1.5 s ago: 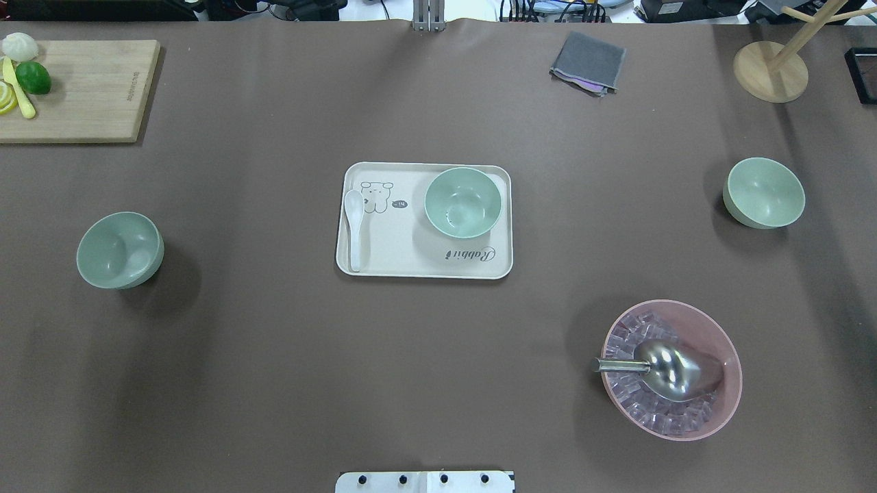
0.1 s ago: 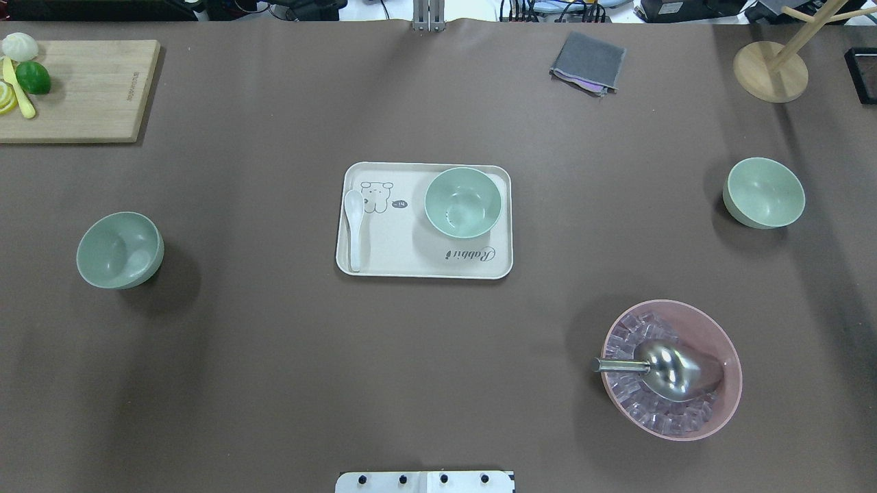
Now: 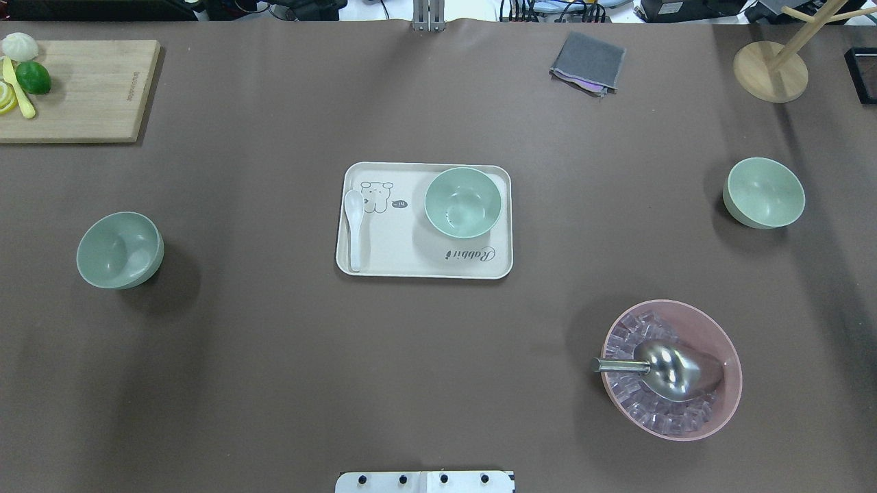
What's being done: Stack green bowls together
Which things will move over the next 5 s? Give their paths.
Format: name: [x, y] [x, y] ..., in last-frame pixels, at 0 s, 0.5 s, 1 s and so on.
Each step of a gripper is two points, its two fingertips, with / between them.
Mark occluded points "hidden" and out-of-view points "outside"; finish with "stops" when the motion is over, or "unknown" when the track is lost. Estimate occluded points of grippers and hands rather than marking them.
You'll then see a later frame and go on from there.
green bowl: [763, 193] [763, 193] [763, 193] [763, 193] [763, 193] [758, 189] [749, 181] [672, 143] [589, 143] [508, 162] [463, 174]
robot's left gripper: outside outside outside outside outside outside outside outside outside/[37, 226] [29, 226]/[79, 223] [47, 232]/[96, 230]
robot's right gripper: outside outside outside [802, 187]/[847, 183] [778, 191]/[819, 188] [779, 197]/[806, 195] [781, 187]/[783, 187] [714, 149]/[717, 149] [588, 152]/[590, 153] [513, 181]/[515, 182] [496, 193]/[499, 194]

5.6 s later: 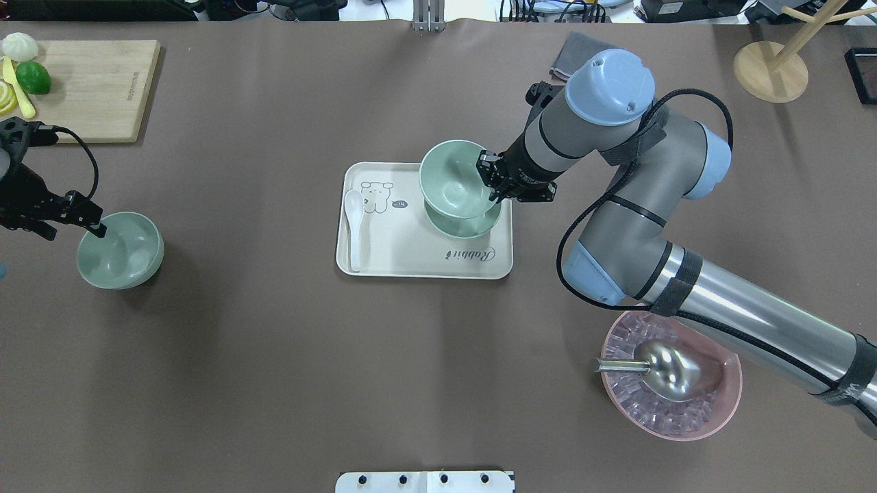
green bowl: [458, 179] [458, 187] [463, 199] stops
green bowl: [121, 251] [121, 251] [134, 245] [182, 225] [280, 197] [406, 210] [460, 204] [469, 192] stops
robot's left gripper: [54, 237]/[101, 235] [67, 249]/[110, 248] [101, 252]/[116, 251] [141, 231]/[143, 231] [251, 208]/[253, 207] [371, 225]/[373, 224] [417, 219]/[420, 218] [427, 208]/[430, 207] [428, 199]/[430, 199] [408, 196]/[440, 186] [272, 185]/[319, 172]
robot's right gripper: [493, 197]/[496, 198] [492, 199]/[496, 201] [498, 176]/[535, 193] [572, 166]/[618, 185] [682, 175]/[729, 184] [769, 181]/[816, 181] [808, 187]/[855, 185] [812, 191]/[859, 189] [813, 191]/[859, 189] [813, 191]/[860, 189] [822, 186]/[869, 184]

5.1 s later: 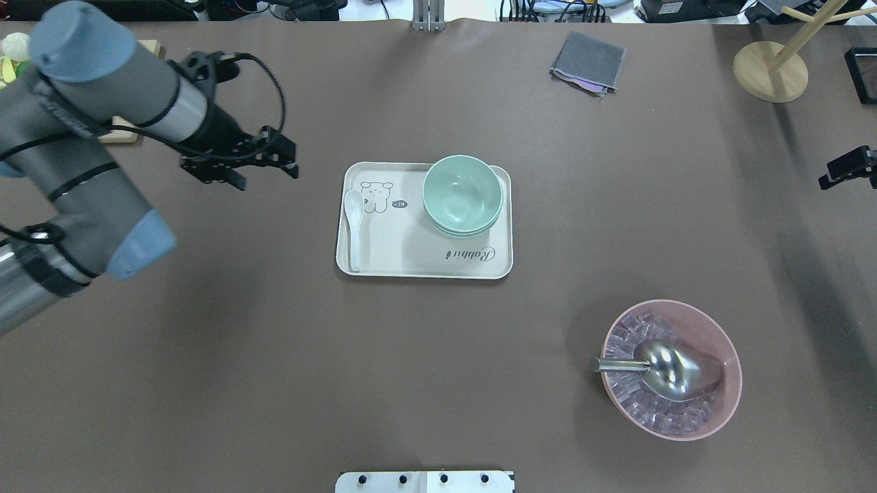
robot's left gripper: [249, 186]/[297, 175] [23, 201]/[71, 213] outside outside outside outside outside outside outside stops
robot's right gripper: [823, 185]/[871, 184] [841, 181]/outside [863, 182]/outside outside outside outside outside outside outside outside outside

